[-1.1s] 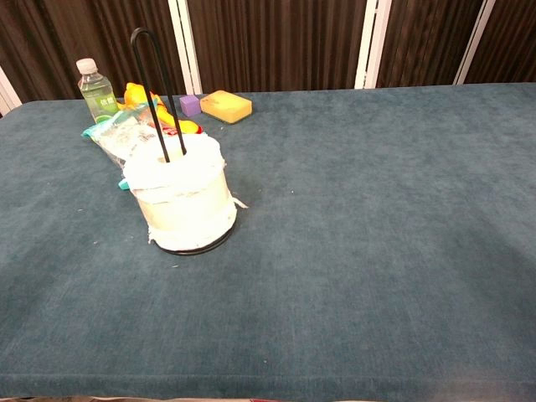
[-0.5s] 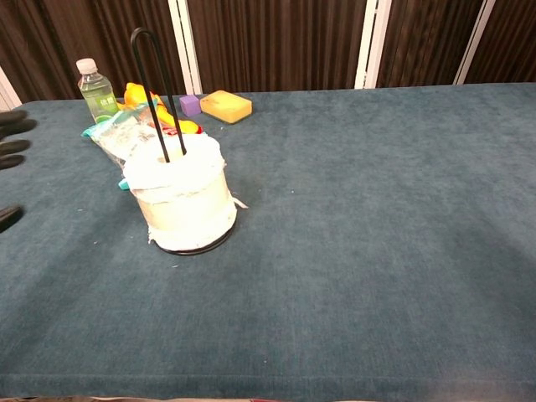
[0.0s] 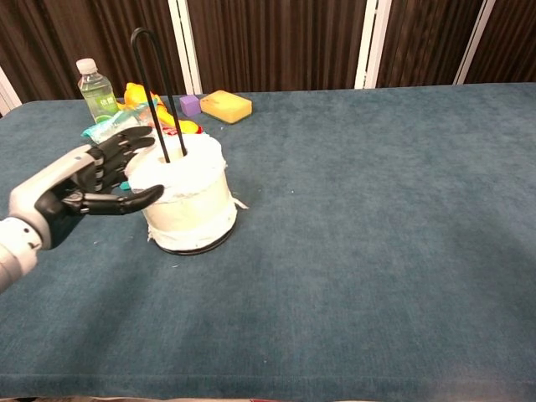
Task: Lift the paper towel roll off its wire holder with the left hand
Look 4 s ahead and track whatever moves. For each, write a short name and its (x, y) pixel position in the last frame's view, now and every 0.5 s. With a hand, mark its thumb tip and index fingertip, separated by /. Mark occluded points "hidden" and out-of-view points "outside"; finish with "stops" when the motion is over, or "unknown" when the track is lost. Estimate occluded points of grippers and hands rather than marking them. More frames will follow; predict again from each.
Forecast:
white paper towel roll: (183, 192) (193, 189) (193, 179) (157, 27) hidden (15, 80) (109, 184) (98, 179) (106, 184)
black wire holder: (178, 158) (187, 157) (190, 152) (196, 153) stops
left robot hand: (162, 189)/(152, 130) (193, 189)/(176, 133) (191, 172)/(183, 130) (138, 0)/(130, 0) outside outside (105, 181)/(102, 148) (81, 160)/(64, 87) outside

